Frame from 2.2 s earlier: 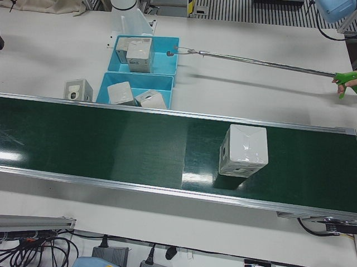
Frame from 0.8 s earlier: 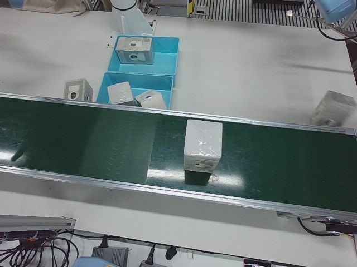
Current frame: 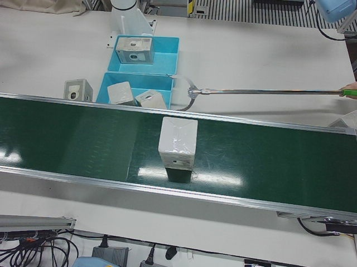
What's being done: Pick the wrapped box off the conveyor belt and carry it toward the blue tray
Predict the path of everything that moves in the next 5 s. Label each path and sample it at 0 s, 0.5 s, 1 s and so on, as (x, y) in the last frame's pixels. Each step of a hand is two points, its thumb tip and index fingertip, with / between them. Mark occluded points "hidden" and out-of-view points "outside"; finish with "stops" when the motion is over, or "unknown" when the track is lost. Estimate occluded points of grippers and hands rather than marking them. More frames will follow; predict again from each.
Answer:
wrapped white box: (178, 143) (163, 141) (148, 140) (135, 138) (122, 137) (109, 136) (96, 134) (83, 132) (70, 131) (58, 129) (45, 128)
wrapped white box: (151, 102) (151, 101) (223, 51) (312, 97) (351, 121) (354, 127) (354, 129) stops
wrapped white box: (122, 96) (120, 96) (119, 97) (119, 97) (119, 97) (118, 96) (187, 101) (278, 107) (338, 111) stops
metal reacher tool with green handle: (272, 92) (254, 91) (317, 56) (332, 66) (301, 79) (238, 95) (259, 85) (306, 67) (327, 54) (295, 50) (264, 46)
human hand: (345, 96)/(340, 90) (329, 93)/(324, 86) outside outside outside (302, 105)/(300, 96) outside outside outside outside outside

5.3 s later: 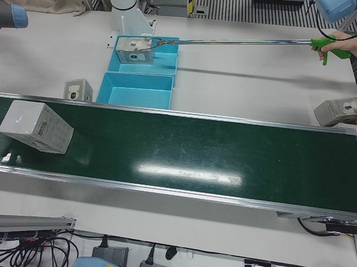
wrapped white box: (37, 127) (27, 126) (18, 125) (13, 122) (10, 118) (10, 110) (26, 80) (42, 51) (69, 53) (100, 65) (126, 78)
wrapped white box: (351, 130) (351, 130) (351, 130) (351, 130) (351, 130) (351, 130) hidden hidden hidden hidden (349, 171)
wrapped white box: (135, 51) (135, 51) (135, 51) (135, 52) (136, 53) (150, 57) (230, 70) (311, 83) (332, 86) stops
metal reacher tool with green handle: (243, 43) (244, 44) (245, 46) (242, 48) (238, 51) (240, 54) (273, 60) (307, 65) (315, 68) (314, 70) (313, 72)
human hand: (321, 50)/(312, 47) (320, 51)/(311, 48) (319, 52)/(310, 48) (315, 55)/(307, 51) (311, 60)/(304, 56) (308, 63)/(301, 60) outside outside outside outside outside
five-fingered robot hand: outside outside outside outside outside (4, 69)/(14, 137) (18, 40)/(34, 111) (32, 11)/(55, 86) (53, 7)/(72, 76) (76, 12)/(88, 71) (92, 16)/(96, 68)

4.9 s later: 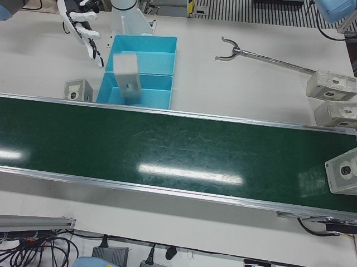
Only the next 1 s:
wrapped white box: (127, 76) (119, 87) (112, 96)
wrapped white box: (350, 172) (341, 169) (334, 166)
wrapped white box: (338, 115) (346, 119) (353, 122)
five-fingered robot hand: (96, 16)/(103, 67) (64, 14)/(51, 73) (38, 12)/(8, 78)

